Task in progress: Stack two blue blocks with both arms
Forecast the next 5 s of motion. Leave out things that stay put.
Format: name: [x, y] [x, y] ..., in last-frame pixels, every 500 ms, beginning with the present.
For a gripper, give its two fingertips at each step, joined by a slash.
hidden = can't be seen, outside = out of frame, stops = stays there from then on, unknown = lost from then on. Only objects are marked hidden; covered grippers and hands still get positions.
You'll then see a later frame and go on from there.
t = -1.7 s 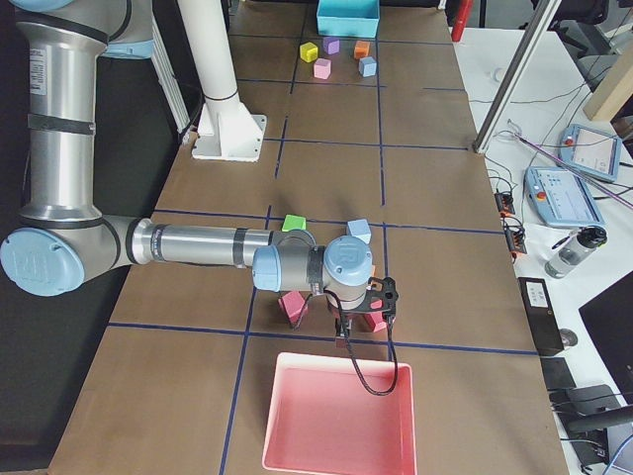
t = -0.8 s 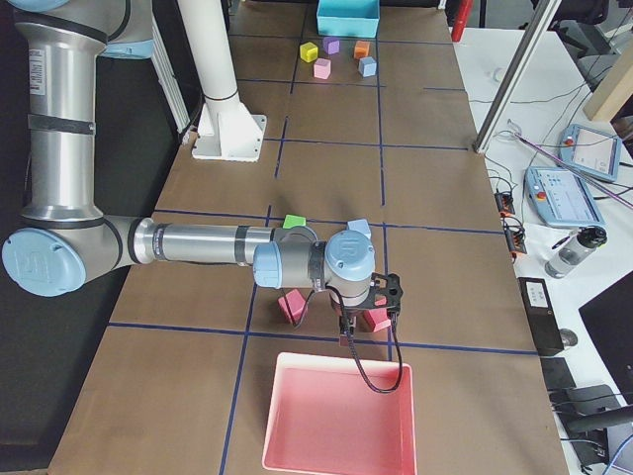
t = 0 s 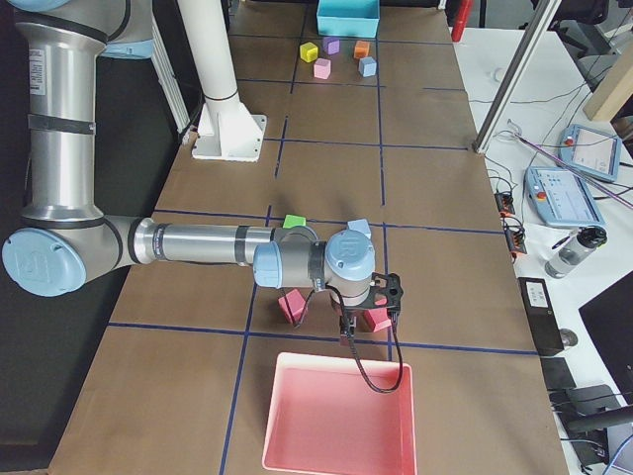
light blue block: [359, 232] [359, 232] [359, 232] [359, 232] [359, 232] [359, 232] [359, 232] [359, 232] [359, 232] [359, 232] [365, 219]
robot's right gripper: [349, 301]/[348, 337] [350, 300]/[349, 336] [363, 291]/[363, 326] [381, 262]/[386, 296] [386, 205]/[389, 233] [375, 193]/[378, 216] [364, 209]/[371, 231] [358, 217]/[366, 238] [354, 221]/[361, 242] [353, 225]/[359, 242] [360, 219]/[365, 232]

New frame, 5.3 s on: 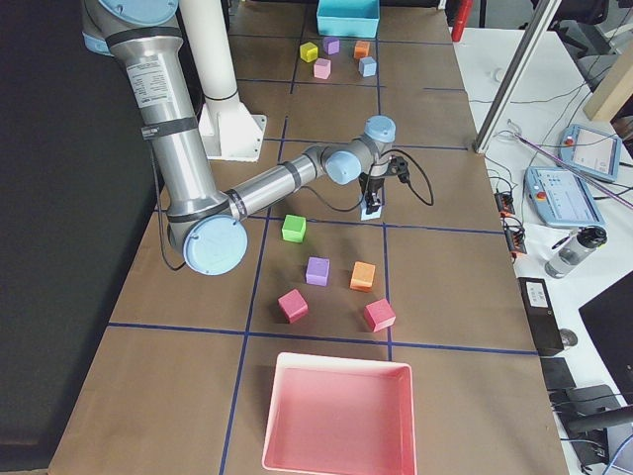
light blue block: [370, 207] [360, 168] [354, 152] [349, 140] stops
robot's left gripper: outside outside outside outside outside outside outside outside outside [360, 10]/[361, 18] [364, 31]/[368, 41]
robot's right gripper: [364, 200]/[368, 213] [357, 159]/[358, 171] [346, 131]/[347, 140] [344, 126]/[344, 134] [344, 131]/[344, 139] [344, 132]/[344, 142] [346, 126]/[346, 139] [349, 110]/[348, 124] [356, 117]/[356, 133] [372, 133]/[376, 152] [383, 151]/[389, 173]

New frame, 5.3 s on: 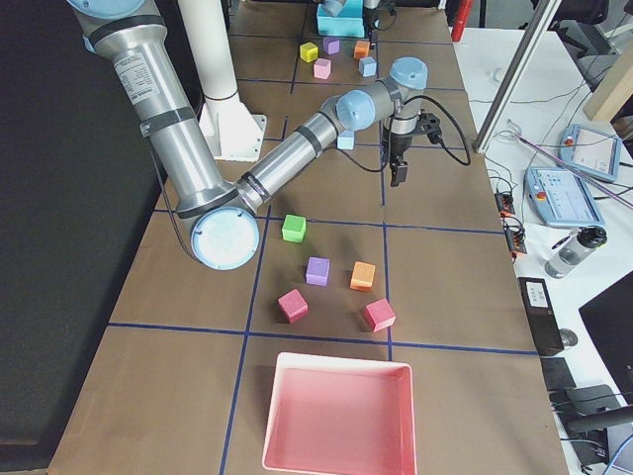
light blue block: [367, 66] [367, 66] [367, 66] [366, 67] [365, 69] [363, 72] [360, 89] [357, 112] [351, 121] stops
robot's left gripper: [365, 39]/[370, 50] [365, 52]/[371, 62] [365, 58]/[370, 68] [367, 61]/[371, 71] [364, 55]/[367, 61] [362, 60]/[365, 68] [364, 86]/[365, 94] [359, 107]/[360, 116] [353, 117]/[353, 126] stops
robot's right gripper: [386, 163]/[394, 186] [387, 174]/[396, 198] [387, 176]/[396, 200] [387, 175]/[396, 199] [384, 181]/[391, 206] [381, 195]/[386, 221] [377, 218]/[379, 246] [369, 241]/[372, 273] stops

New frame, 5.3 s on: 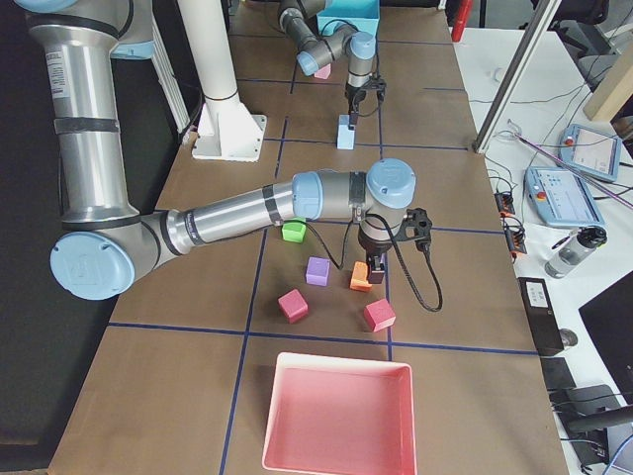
robot's left gripper: [350, 116]/[350, 129] [351, 113]/[352, 128] [354, 89]/[355, 103] [358, 54]/[356, 66] [363, 16]/[359, 27] outside stops
robot's right gripper: [368, 244]/[371, 277] [369, 244]/[372, 278] [363, 251]/[366, 285] [349, 268]/[351, 303] [346, 293]/[347, 329] stops

